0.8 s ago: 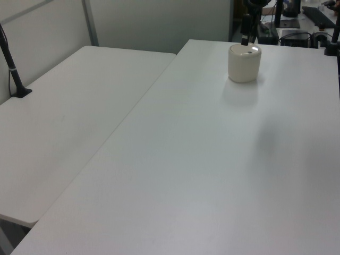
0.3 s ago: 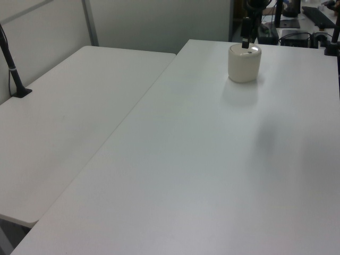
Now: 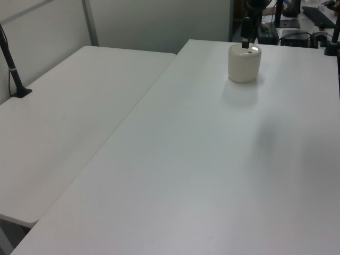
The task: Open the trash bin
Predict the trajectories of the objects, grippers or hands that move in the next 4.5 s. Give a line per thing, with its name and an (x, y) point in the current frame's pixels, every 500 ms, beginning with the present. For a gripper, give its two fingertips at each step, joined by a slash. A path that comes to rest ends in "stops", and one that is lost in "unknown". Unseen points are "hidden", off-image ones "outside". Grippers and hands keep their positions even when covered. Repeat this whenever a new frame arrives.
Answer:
gripper: (254, 38)/(246, 48) (252, 43)/(249, 46) (250, 36)/(249, 36) (255, 28)/(254, 29) (247, 41)/(247, 41) (247, 50)/(246, 50) (247, 49)/(246, 49) (247, 31)/(245, 31) (251, 38)/(244, 45) (255, 40)/(251, 48)

